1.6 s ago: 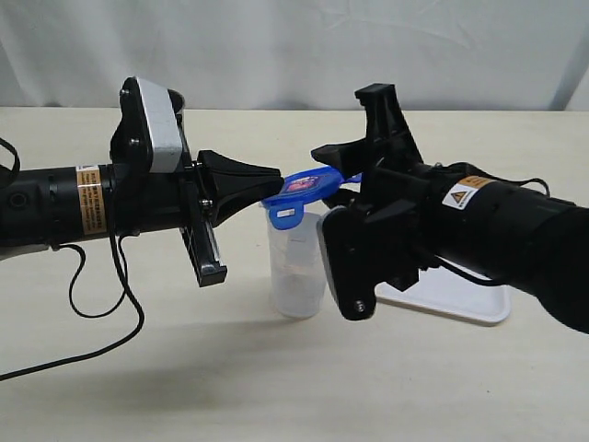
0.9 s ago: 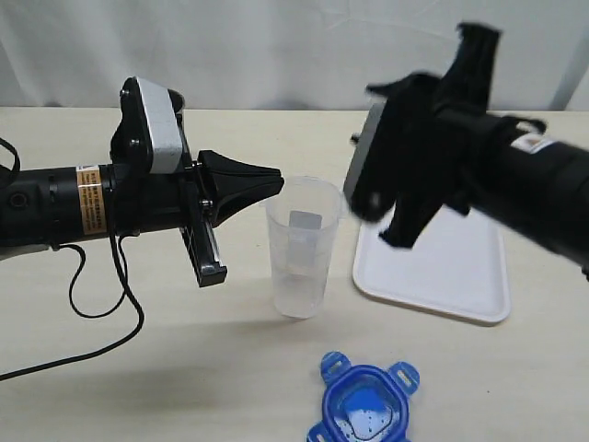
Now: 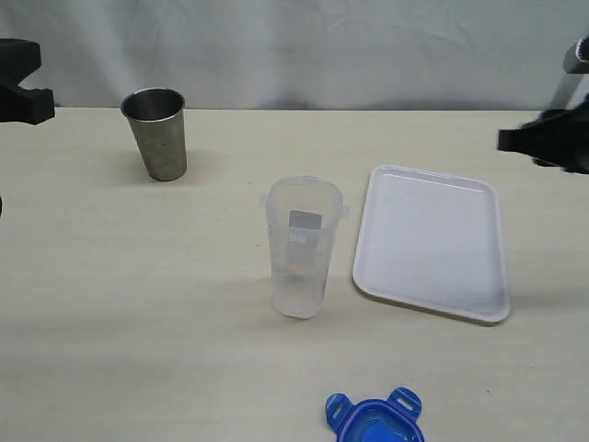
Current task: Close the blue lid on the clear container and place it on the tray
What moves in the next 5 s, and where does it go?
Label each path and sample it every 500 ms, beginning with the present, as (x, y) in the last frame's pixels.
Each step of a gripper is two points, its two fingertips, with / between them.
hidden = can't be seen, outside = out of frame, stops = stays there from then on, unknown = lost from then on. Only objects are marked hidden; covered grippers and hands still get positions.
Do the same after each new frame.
blue lid: (379, 431) (379, 431) (379, 431) (371, 430) (352, 423) (371, 401) (382, 391) (378, 391) (382, 343) (404, 223) (426, 103)
robot's left gripper: (30, 56)/(30, 56) (35, 54)/(35, 54) (39, 52)/(39, 52) (42, 50)/(42, 50) (42, 50)/(42, 50) (43, 49)/(43, 49) (44, 49)/(44, 49) (45, 48)/(45, 48) (45, 48)/(45, 48) (45, 48)/(45, 48) (68, 55)/(68, 55)
robot's right gripper: (553, 139)/(585, 137) (437, 319)/(481, 315) outside outside (408, 440)/(415, 440) (417, 349)/(420, 348) (443, 354)/(460, 350) (417, 384)/(454, 374) (407, 381)/(415, 379) (426, 274)/(431, 273) (490, 81)/(496, 78)

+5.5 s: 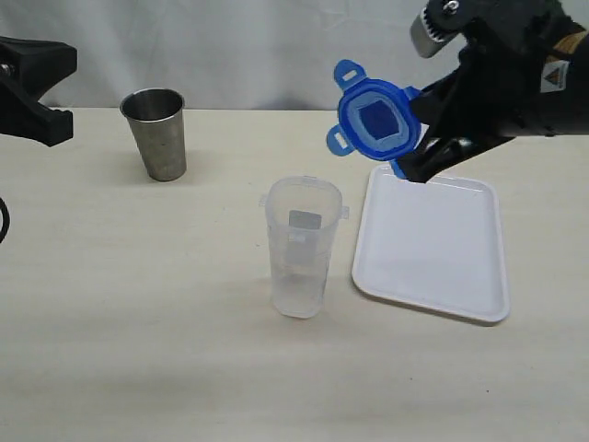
blue lid: (378, 119) (344, 67) (342, 71) (307, 99) (308, 132) (304, 143) (300, 155) (308, 157) (305, 155) (305, 148) (293, 144)
robot's left gripper: (71, 57)/(71, 57) (72, 56)/(72, 56) (110, 68)/(110, 68) (130, 81)/(130, 81) (44, 63)/(44, 63) stops
robot's right gripper: (422, 106)/(426, 102) (385, 47)/(388, 41) (380, 49)/(383, 42) (341, 69)/(342, 62) (337, 94)/(337, 87) (320, 113)/(320, 107) (326, 125)/(327, 118) (338, 126)/(338, 120) (333, 125)/(333, 118) (331, 113)/(331, 106) (330, 117)/(331, 110)

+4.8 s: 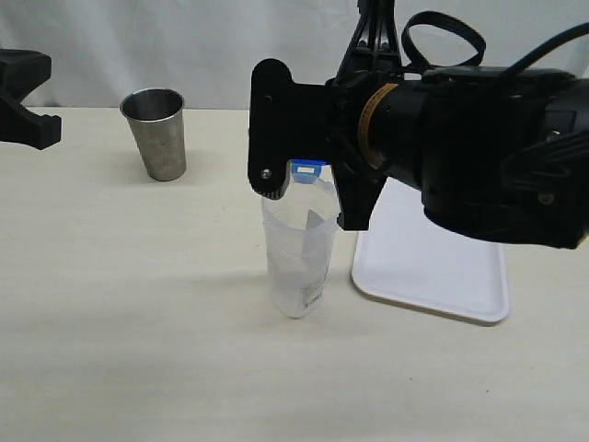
blue lid: (306, 144) (275, 146) (275, 143) (282, 154) (287, 174) (292, 181) (293, 184) (297, 196) (303, 204) (304, 197) (300, 198)
robot's right gripper: (331, 117)/(331, 110) (295, 123)/(294, 117) (291, 124)/(289, 118) (298, 150)/(297, 143) (311, 179)/(310, 173) (311, 187)/(310, 181) (320, 196)/(319, 190) (331, 212)/(330, 205) (332, 239)/(329, 233) (337, 242)/(327, 218) (339, 242)/(323, 190)

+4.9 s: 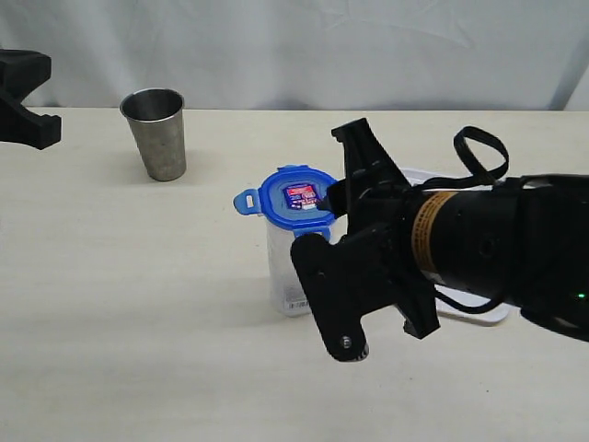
robot's left gripper: (43, 64)/(43, 64) (47, 66)/(47, 66) (139, 151)/(174, 186) (188, 241)/(205, 283) (174, 207)/(210, 253) (197, 232)/(220, 294) (243, 235)/(265, 309) (261, 213)/(284, 282) (262, 216)/(284, 285) (264, 214)/(285, 284) (267, 215)/(286, 287)
robot's right gripper: (342, 245)/(325, 200) (320, 218)/(331, 150) (475, 20)/(536, 3) (502, 45)/(552, 46) (490, 43)/(538, 45) (489, 44)/(537, 44) (489, 44)/(537, 44) (487, 42)/(534, 43) (470, 83)/(512, 85) (425, 222)/(436, 224) (360, 240)/(362, 241)

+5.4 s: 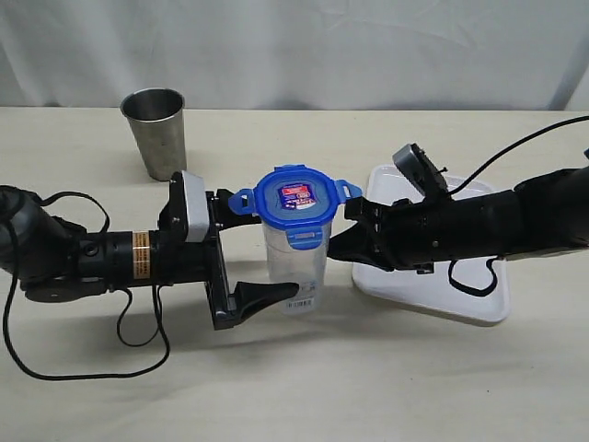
blue lid: (296, 198) (299, 198) (299, 198) (299, 198) (299, 198) (299, 198) (302, 201) (276, 190) (264, 186) stops
clear plastic container: (296, 248) (298, 248) (298, 248) (298, 248) (298, 248) (298, 248) (298, 250) (275, 239) (264, 235) stops
robot's left gripper: (274, 215)/(294, 288) (284, 205)/(308, 274) (302, 209)/(327, 279) (302, 209)/(327, 279) (302, 208)/(327, 279) (302, 210)/(326, 279) (305, 219)/(322, 268) (286, 211)/(303, 257) (273, 205)/(288, 252) stops
robot's right gripper: (334, 247)/(336, 249) (334, 245)/(336, 247) (334, 245)/(336, 247) (334, 245)/(336, 247) (334, 245)/(336, 246) (334, 245)/(336, 246) (335, 245)/(337, 247) (379, 180)/(398, 194) (299, 74)/(354, 74) (273, 179)/(320, 170) (281, 180)/(328, 170)

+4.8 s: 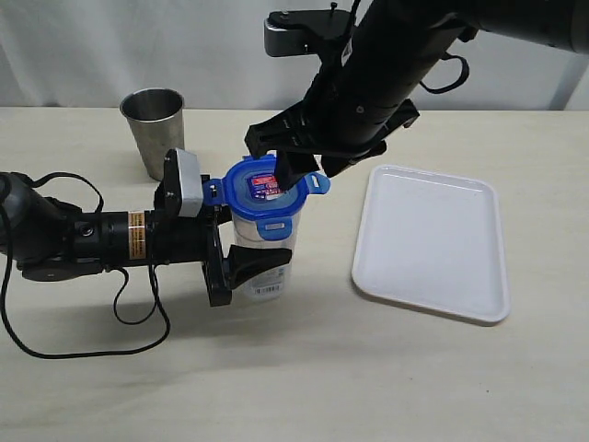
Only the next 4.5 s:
blue lid: (265, 189) (262, 188) (258, 185) (251, 184) (245, 187) (256, 194) (256, 194) (256, 194) (256, 194) (250, 188)
robot's right gripper: (280, 182)/(326, 171) (262, 196)/(308, 188) (260, 198)/(304, 189) (251, 202)/(284, 195) (249, 206)/(282, 199) (269, 187)/(317, 162) (261, 194)/(278, 136) (273, 233)/(275, 192) (265, 254)/(265, 213) (269, 241)/(266, 206)

